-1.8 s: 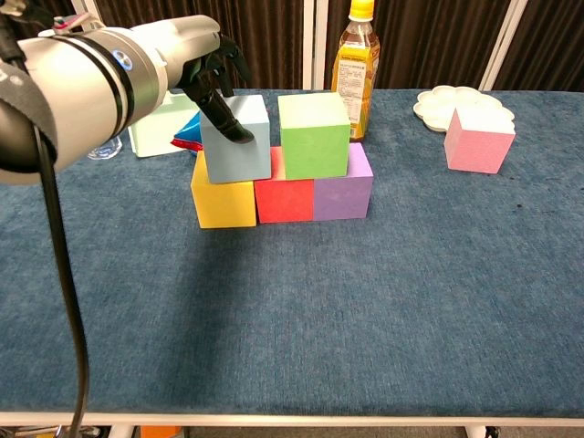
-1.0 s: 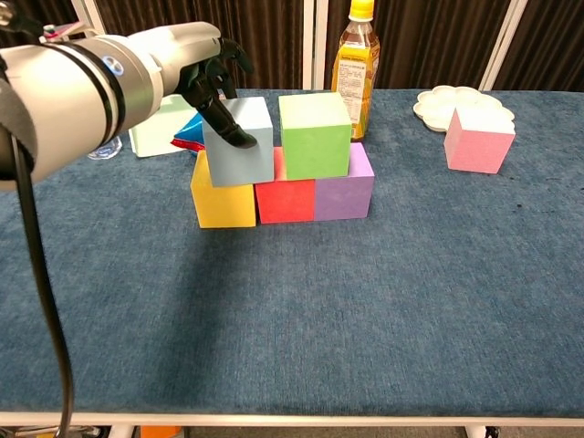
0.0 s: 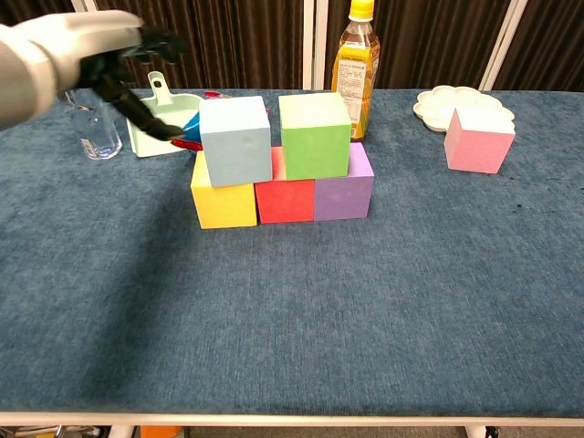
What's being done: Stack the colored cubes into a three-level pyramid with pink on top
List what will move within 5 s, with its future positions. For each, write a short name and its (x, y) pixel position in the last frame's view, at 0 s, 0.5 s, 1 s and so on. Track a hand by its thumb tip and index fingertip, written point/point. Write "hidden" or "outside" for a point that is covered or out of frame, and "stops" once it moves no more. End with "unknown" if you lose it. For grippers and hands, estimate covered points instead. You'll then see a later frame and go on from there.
left robot hand: (182, 133)/(172, 60) (141, 171)/(143, 93) (173, 208)/(173, 122) (187, 210)/(186, 126) (201, 211)/(199, 127) (204, 214)/(203, 128) (203, 214)/(201, 128) (202, 211)/(198, 126) (183, 196)/(178, 107) (101, 161)/(105, 48) outside
right robot hand: outside outside outside outside outside outside outside outside outside (427, 84)/(420, 0) (334, 119)/(304, 45)

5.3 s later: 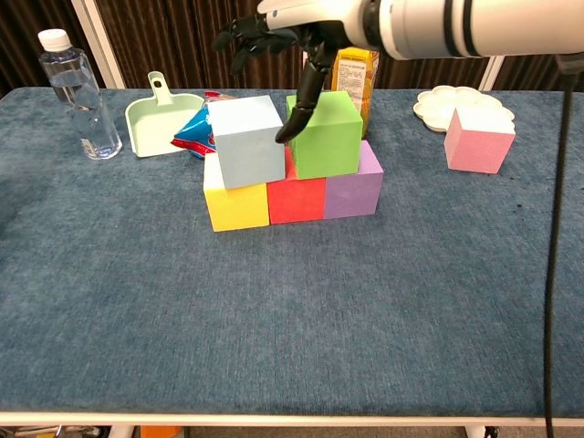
light blue cube: (247, 141) (251, 139) (255, 130) (261, 134) (264, 137) stops
right robot hand: (278, 141)/(235, 72) (267, 143)/(247, 99) (270, 133)/(252, 91) (275, 136)/(258, 96) (278, 138)/(262, 99) (276, 141)/(261, 101) (279, 142)/(257, 98) (294, 122)/(261, 72) (366, 75)/(336, 22) (466, 76)/(449, 23) (496, 131)/(476, 68)

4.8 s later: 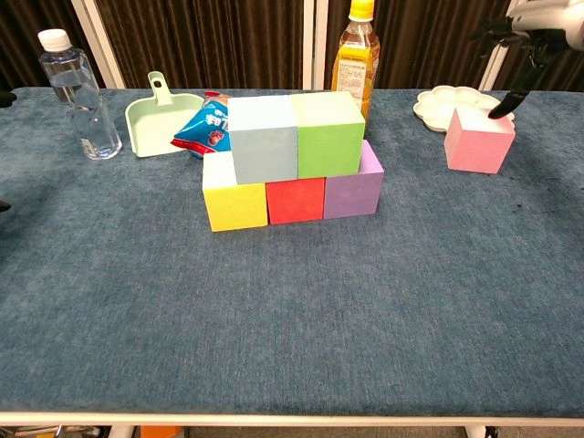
pink cube: (478, 140) (478, 139) (477, 128) (449, 73) (371, 9) (315, 43) (299, 59) (299, 69) (299, 70) (296, 74) (293, 73)
right robot hand: (491, 116)/(478, 57) (498, 144)/(477, 85) (483, 129)/(486, 98) (475, 93)/(488, 57) outside (333, 23)/(317, 2) (313, 45)/(303, 13) (309, 58)/(297, 25) (308, 61)/(296, 27) (304, 66)/(292, 32) (299, 66)/(290, 32)

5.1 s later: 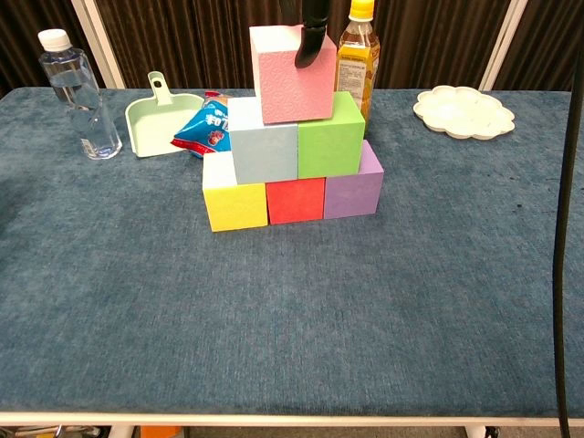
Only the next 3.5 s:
right robot hand: (298, 66)/(289, 32) (297, 71)/(287, 37) (296, 71)/(287, 37) (295, 71)/(287, 36) (296, 74)/(287, 33) (312, 74)/(292, 16) (360, 41)/(338, 5) outside

